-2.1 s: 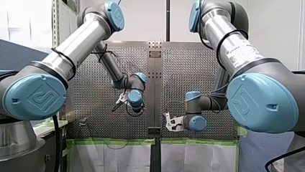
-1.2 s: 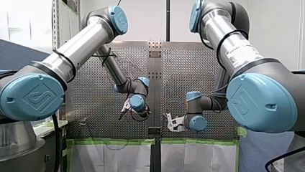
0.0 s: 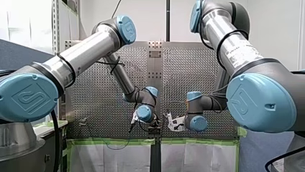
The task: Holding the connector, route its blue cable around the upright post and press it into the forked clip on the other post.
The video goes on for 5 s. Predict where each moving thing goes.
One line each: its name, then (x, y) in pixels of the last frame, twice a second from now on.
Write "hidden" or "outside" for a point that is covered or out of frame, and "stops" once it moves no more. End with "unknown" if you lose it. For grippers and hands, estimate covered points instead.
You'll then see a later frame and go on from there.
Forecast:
robot's left gripper: (156, 123) (156, 119) (154, 118) (153, 118) (153, 118) (153, 118) (155, 117) (156, 118) (155, 120) (153, 119) (153, 118)
robot's right gripper: (180, 121) (181, 119) (181, 119) (181, 119) (182, 123) (183, 123) (183, 120) (186, 117) (189, 117) (191, 120) (192, 118)

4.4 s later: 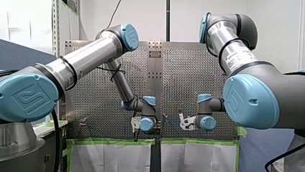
robot's left gripper: (154, 120) (153, 118) (153, 118) (153, 116) (152, 115) (156, 119) (163, 119) (163, 119) (163, 119) (164, 115) (161, 111)

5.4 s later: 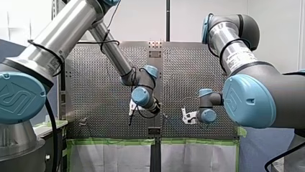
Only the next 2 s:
blue cable with connector: (181, 119) (179, 119) (177, 119) (175, 119) (174, 118)
robot's left gripper: (158, 109) (152, 105) (148, 96) (142, 88) (140, 86)

